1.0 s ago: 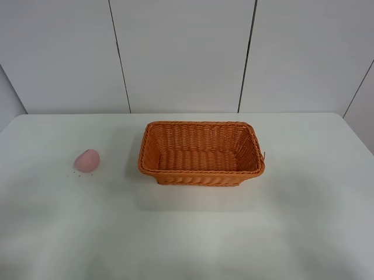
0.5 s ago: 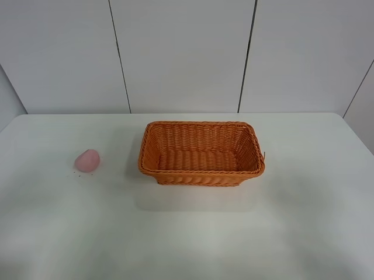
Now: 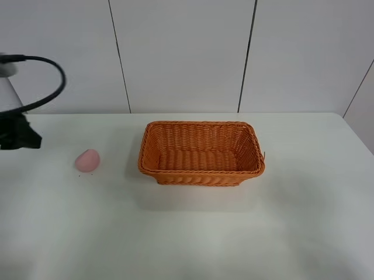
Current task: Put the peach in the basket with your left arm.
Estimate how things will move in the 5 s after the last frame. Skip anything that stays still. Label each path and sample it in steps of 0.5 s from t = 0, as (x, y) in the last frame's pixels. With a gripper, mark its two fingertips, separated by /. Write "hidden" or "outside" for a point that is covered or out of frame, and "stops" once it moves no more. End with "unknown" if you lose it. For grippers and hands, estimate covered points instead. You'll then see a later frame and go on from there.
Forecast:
pink peach: (88, 161) (88, 161) (85, 154) (80, 143) (76, 131) (125, 129) (192, 131) (191, 155) (190, 158) stops
black robot gripper: outside (71, 150)/(100, 150) (70, 144)/(95, 146) (67, 135)/(88, 138) (65, 125)/(80, 130) (116, 123)/(128, 130) (183, 123)/(195, 131) (178, 141)/(199, 149) (157, 111)/(183, 117) (87, 109)/(114, 109) (62, 114)/(91, 111)

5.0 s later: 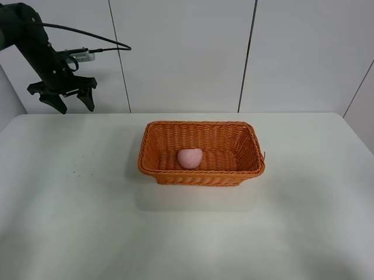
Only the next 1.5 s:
black robot gripper: (64, 114)/(92, 111) (42, 113)/(77, 111) outside outside

